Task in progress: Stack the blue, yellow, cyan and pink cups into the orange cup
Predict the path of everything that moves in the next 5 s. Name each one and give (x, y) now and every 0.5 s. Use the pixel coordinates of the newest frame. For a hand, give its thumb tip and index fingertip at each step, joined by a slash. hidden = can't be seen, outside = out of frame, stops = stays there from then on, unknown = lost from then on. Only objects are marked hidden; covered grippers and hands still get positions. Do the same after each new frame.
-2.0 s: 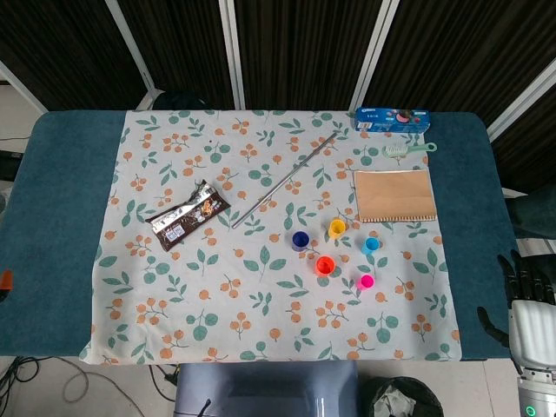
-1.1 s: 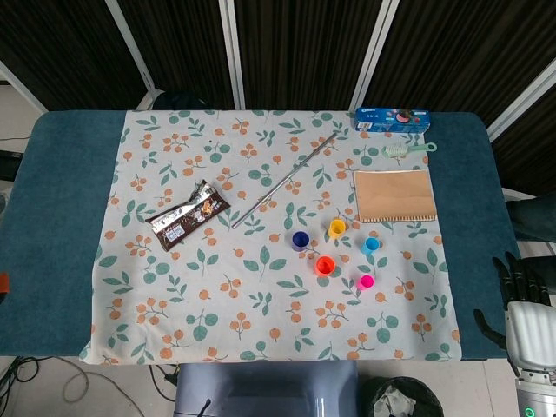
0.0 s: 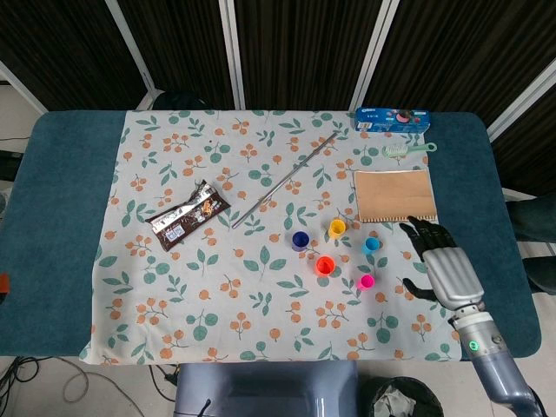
dark blue cup: (300, 241) (300, 241) (300, 241) (300, 241) (300, 241) (300, 241) (300, 241) (300, 240) (299, 237) (319, 255) (328, 260)
right robot hand: (405, 281)/(400, 224) (352, 254)/(341, 200) (308, 248)/(296, 209) (299, 251)/(289, 218) (297, 255)/(288, 227) (300, 253)/(292, 229) (301, 251)/(294, 229) (301, 250)/(296, 231) (299, 246)/(294, 227) (320, 266)/(313, 246) (330, 271)/(323, 251)

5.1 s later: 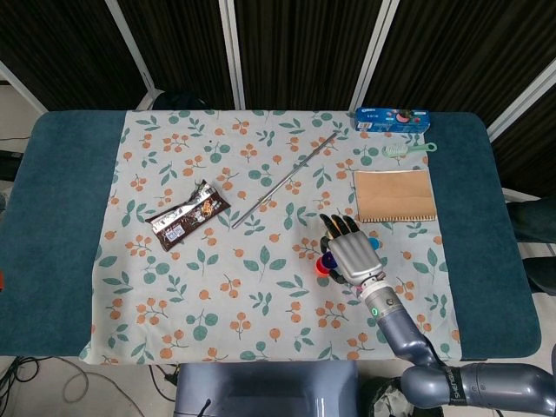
yellow cup: (336, 228) (336, 228) (336, 228) (336, 228) hidden (336, 228) (336, 228) (336, 228) (335, 225) (333, 235) (335, 257)
right robot hand: (331, 271)/(324, 251) (331, 275)/(325, 256) (327, 256)/(314, 218) (327, 232)/(319, 200) (333, 235)/(327, 205) (339, 237)/(334, 211) (340, 237)/(336, 217) (339, 236)/(335, 218) (339, 234)/(335, 215) (337, 244)/(332, 225) (341, 268)/(334, 248)

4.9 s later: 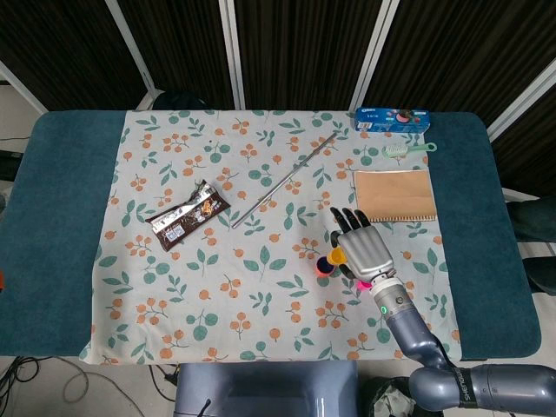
yellow cup: (336, 256) (332, 262) (330, 263) (328, 266) stops
cyan cup: hidden (370, 246) (370, 246) (370, 246) hidden (370, 246) (370, 246) (370, 246) (368, 245) (365, 242) (337, 254)
right robot hand: (341, 267)/(334, 247) (337, 271)/(330, 251) (336, 273)/(329, 253) (336, 273)/(328, 249) (351, 260)/(340, 220) (379, 253)/(374, 224) (375, 257)/(371, 233) (372, 255)/(369, 235) (370, 253)/(368, 235) (366, 251)/(364, 232) (340, 263)/(336, 244)

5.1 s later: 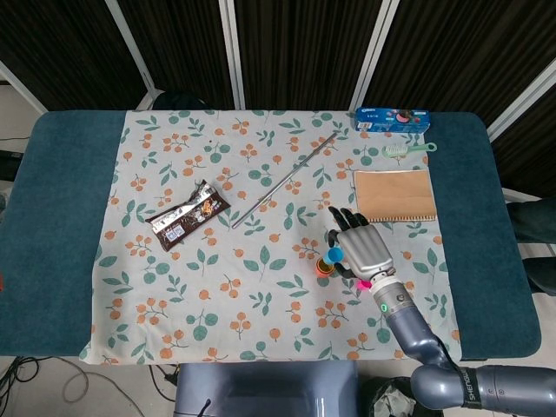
right robot hand: (336, 265)/(331, 246) (326, 269)/(321, 250) (329, 271)/(323, 252) (331, 272)/(326, 253) (338, 275)/(330, 246) (351, 283)/(339, 244) (363, 295)/(354, 266) (365, 292)/(359, 270) (367, 291)/(362, 272) (368, 290)/(364, 273) (366, 285)/(363, 269)

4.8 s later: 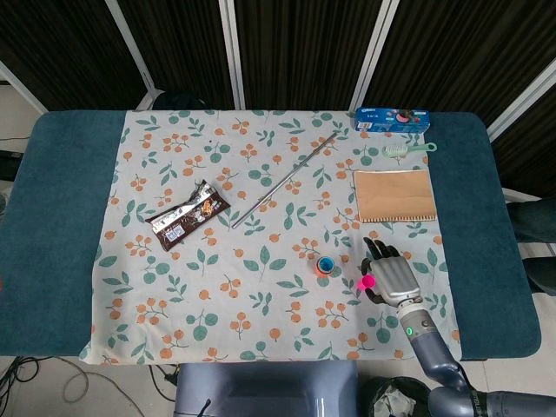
pink cup: (366, 282) (362, 266) (344, 260) (331, 258) (334, 261) (335, 262) (331, 262) (328, 263) stops
right robot hand: (367, 290)/(364, 274) (364, 276)/(360, 258) (346, 269)/(342, 251) (334, 267)/(328, 249) (337, 269)/(332, 251) (338, 271)/(333, 253) (334, 272)/(328, 254) (331, 273)/(325, 255) (329, 272)/(324, 255) (340, 272)/(323, 222) (421, 280)/(423, 222)

